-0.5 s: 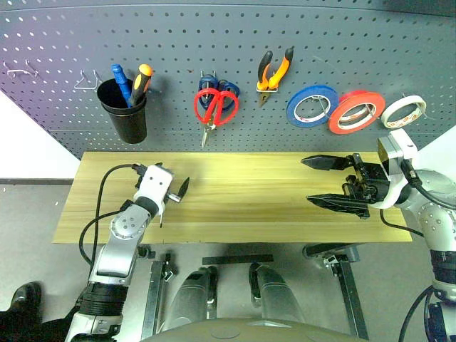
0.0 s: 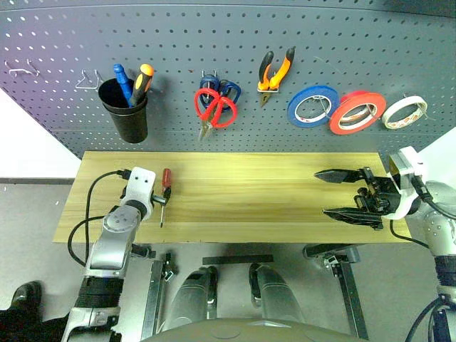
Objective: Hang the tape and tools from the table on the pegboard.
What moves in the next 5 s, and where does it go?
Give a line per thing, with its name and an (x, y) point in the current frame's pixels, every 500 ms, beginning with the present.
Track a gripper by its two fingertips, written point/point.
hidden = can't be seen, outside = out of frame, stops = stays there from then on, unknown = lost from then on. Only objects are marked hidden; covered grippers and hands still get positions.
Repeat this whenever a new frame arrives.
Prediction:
red-handled screwdriver: (165, 191) (165, 191) (165, 191) (164, 191) (161, 191) (161, 193) (164, 195) (168, 198) (172, 192) (171, 181) (167, 148)
left gripper: (137, 181)/(170, 187) (139, 183)/(172, 186) (142, 185)/(174, 186) (145, 186)/(173, 186) (151, 186)/(168, 187) (156, 189)/(165, 189) (160, 192)/(168, 192) (163, 195)/(171, 195) (167, 192)/(176, 193) (165, 184)/(174, 186) (161, 150)/(173, 154)
right gripper: (314, 175)/(323, 211) (316, 175)/(325, 212) (318, 176)/(326, 213) (319, 177)/(327, 213) (319, 177)/(326, 212) (319, 175)/(327, 211) (319, 173)/(326, 209) (319, 171)/(326, 206) (318, 166)/(326, 201) (321, 162)/(328, 195) (324, 157)/(330, 190)

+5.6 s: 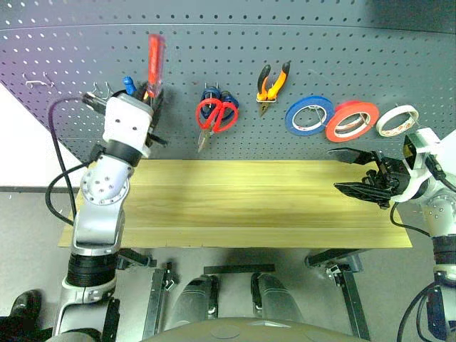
red-handled screwdriver: (153, 80) (135, 45) (125, 50) (132, 89) (134, 105) hidden (133, 108) (135, 109) (135, 110) (145, 123) (143, 126)
left gripper: (146, 81)/(163, 88) (129, 52)/(146, 59) (119, 57)/(135, 64) (121, 90)/(141, 97) (108, 84)/(151, 96) (138, 65)/(180, 84) (183, 61)/(220, 88) (217, 151)/(234, 170) (198, 181)/(212, 197) (202, 180)/(217, 195) (211, 171)/(224, 187)
right gripper: (328, 152)/(333, 184) (329, 149)/(336, 182) (330, 148)/(337, 182) (331, 149)/(339, 182) (331, 148)/(339, 182) (331, 144)/(339, 178) (332, 141)/(338, 175) (320, 153)/(326, 186) (302, 168)/(305, 197) (293, 167)/(291, 192) (295, 167)/(292, 192)

